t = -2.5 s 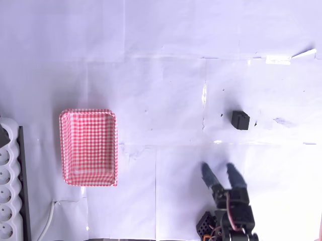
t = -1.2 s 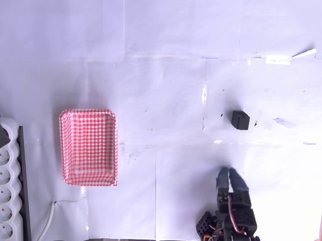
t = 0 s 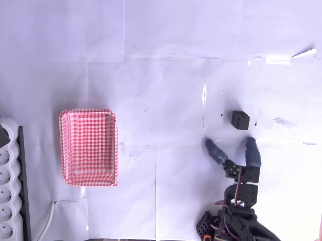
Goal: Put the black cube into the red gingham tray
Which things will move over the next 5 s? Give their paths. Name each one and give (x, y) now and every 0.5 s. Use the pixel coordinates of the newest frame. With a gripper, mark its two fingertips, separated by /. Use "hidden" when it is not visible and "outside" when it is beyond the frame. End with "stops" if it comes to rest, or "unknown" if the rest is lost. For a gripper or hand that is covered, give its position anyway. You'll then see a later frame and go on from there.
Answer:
black cube: (241, 120) (241, 120) (241, 120) (243, 120) (246, 119) (241, 117) (202, 129) (127, 153) (91, 157) (86, 152) (86, 149)
robot gripper: (207, 140)/(251, 138) (210, 126)/(254, 124) (209, 116)/(253, 113) (222, 113)/(253, 113) (234, 109)/(253, 113) (229, 108)/(248, 112) (189, 126)/(208, 125) (119, 155)/(136, 146) (85, 159)/(99, 148) (101, 158)/(116, 147) (134, 164)/(153, 154)

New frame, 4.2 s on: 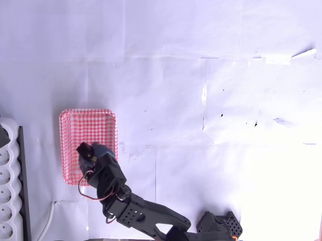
black cube: (87, 153) (86, 151) (85, 148) stops
robot gripper: (81, 155)/(95, 143) (114, 161)/(131, 150) (147, 167)/(167, 157) (190, 167)/(205, 161) (223, 166)/(229, 166) (221, 178)/(227, 178) stops

